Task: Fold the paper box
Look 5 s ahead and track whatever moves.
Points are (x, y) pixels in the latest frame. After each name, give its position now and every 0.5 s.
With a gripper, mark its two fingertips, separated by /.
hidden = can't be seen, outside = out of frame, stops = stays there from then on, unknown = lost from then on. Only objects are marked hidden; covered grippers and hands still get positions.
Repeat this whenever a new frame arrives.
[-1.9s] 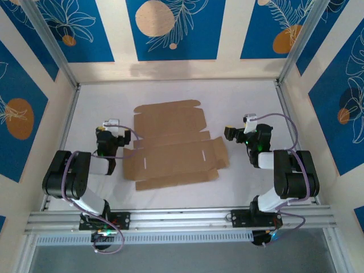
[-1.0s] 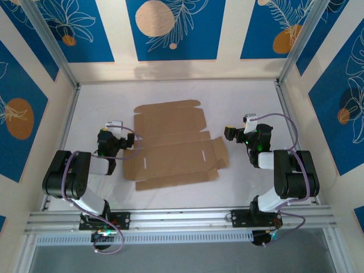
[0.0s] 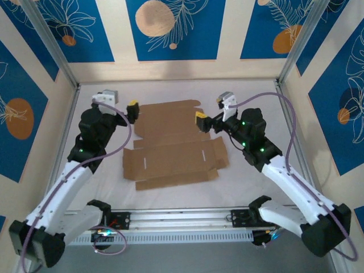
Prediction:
brown cardboard box: (173, 147) (173, 147) (173, 147) (172, 146) (176, 138) (182, 128) (184, 123) (185, 120) (186, 116) (182, 119) (175, 126)
robot's left gripper: (110, 97)/(134, 101) (119, 129)/(141, 128) (128, 159)/(146, 153) (132, 161)/(149, 154) (131, 158)/(148, 149) (134, 158)/(146, 145) (144, 151)/(149, 138) (151, 139)/(151, 138) (155, 101)/(155, 101) (169, 100)/(169, 101) (170, 89)/(170, 89)
robot's right gripper: (199, 112)/(218, 100) (217, 106)/(237, 109) (211, 135)/(227, 138) (216, 142)/(221, 144) (218, 145)/(218, 145) (217, 148)/(217, 149) (218, 150)/(218, 151) (215, 150)/(215, 151) (220, 133)/(233, 147) (213, 108)/(234, 104) (216, 98)/(233, 89)

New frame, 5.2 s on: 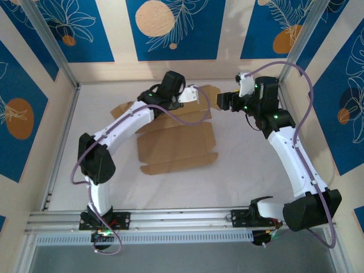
brown cardboard box: (172, 129) (176, 134) (176, 137) (177, 138) (178, 138) (180, 138) (182, 138) (183, 138) (181, 138) (176, 139) (173, 142)
robot's left gripper: (178, 92)/(178, 93) (186, 101)/(186, 101) (190, 105)/(190, 106) (190, 104)/(190, 105) (185, 103)/(185, 110) (177, 101)/(181, 110) (162, 109)/(173, 108) (169, 115)/(174, 105) (170, 110)/(171, 107) (165, 111)/(165, 111) (163, 113)/(163, 113)
robot's right gripper: (219, 95)/(234, 92) (214, 95)/(218, 108) (212, 99)/(213, 106) (213, 103)/(213, 108) (220, 105)/(220, 106) (220, 105)/(220, 106) (220, 106)/(220, 106) (220, 106)/(220, 106) (219, 107)/(219, 107) (218, 105)/(223, 117) (211, 104)/(219, 111)

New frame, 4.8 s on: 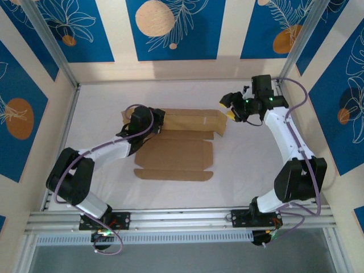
brown cardboard box: (173, 141) (172, 143) (172, 143) (172, 143) (171, 143) (170, 144) (169, 144) (167, 144) stops
robot's left gripper: (164, 112)/(164, 112) (163, 115)/(163, 115) (163, 115)/(163, 115) (162, 115)/(162, 115) (161, 116)/(161, 115) (160, 116)/(160, 116) (159, 117)/(159, 117) (160, 117)/(160, 117) (158, 119)/(158, 119) stops
robot's right gripper: (220, 104)/(226, 113) (204, 112)/(213, 119) (199, 113)/(206, 120) (195, 114)/(196, 116) (195, 114)/(199, 122) (212, 130)/(213, 130) (205, 125)/(211, 127) (203, 127)/(212, 129) (205, 132)/(213, 133) (209, 134)/(218, 138) (212, 136)/(212, 137)

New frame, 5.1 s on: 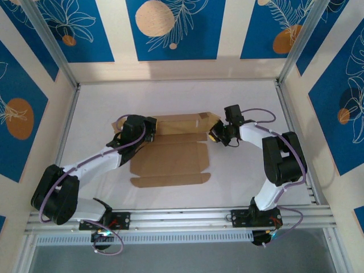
robot's right gripper: (211, 136)/(211, 136) (202, 128)/(208, 134) (202, 132)/(209, 138) (198, 129)/(204, 136) (190, 128)/(195, 135) (186, 132)/(191, 137) (187, 134)/(193, 139) (192, 137)/(198, 141) (216, 127)/(223, 128) (204, 124)/(211, 120) (206, 118)/(207, 118)

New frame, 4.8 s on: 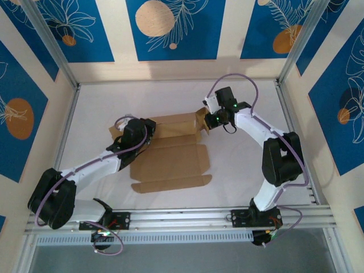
robot's left gripper: (154, 122)/(154, 122) (153, 119)/(153, 119) (154, 119)/(154, 119) (156, 109)/(156, 109) (157, 117)/(157, 117) (155, 120)/(155, 120) (155, 120)/(155, 120) (154, 120)/(154, 120) (155, 122)/(155, 122) (158, 123)/(158, 123) (157, 123)/(157, 123)
robot's right gripper: (206, 122)/(207, 121) (206, 125)/(207, 125) (205, 131)/(206, 132) (206, 121)/(207, 122) (203, 134)/(206, 135) (200, 138)/(205, 139) (225, 118)/(228, 120) (194, 135)/(197, 136) (194, 141)/(198, 140) (187, 142)/(191, 138) (206, 129)/(208, 127)

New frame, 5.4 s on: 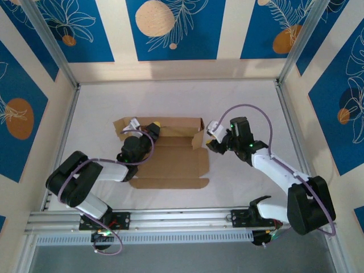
brown cardboard box: (164, 150) (163, 149) (162, 148) (162, 146) (161, 146) (160, 145) (159, 147) (161, 153) (166, 161) (166, 154) (171, 151)
robot's left gripper: (158, 123)/(158, 123) (158, 122)/(158, 122) (157, 122)/(157, 122) (157, 121)/(157, 121) (155, 121)/(155, 121) (154, 121)/(154, 121) (153, 124)/(153, 124) (148, 130)/(152, 121) (142, 131)/(151, 124) (138, 115)/(150, 115) (161, 114)/(170, 116)
robot's right gripper: (207, 142)/(211, 135) (199, 142)/(203, 135) (194, 137)/(199, 130) (191, 133)/(198, 127) (189, 129)/(195, 125) (192, 122)/(195, 121) (192, 120)/(194, 120) (198, 130)/(199, 129) (199, 136)/(201, 135) (199, 127)/(200, 126) (207, 128)/(208, 127)

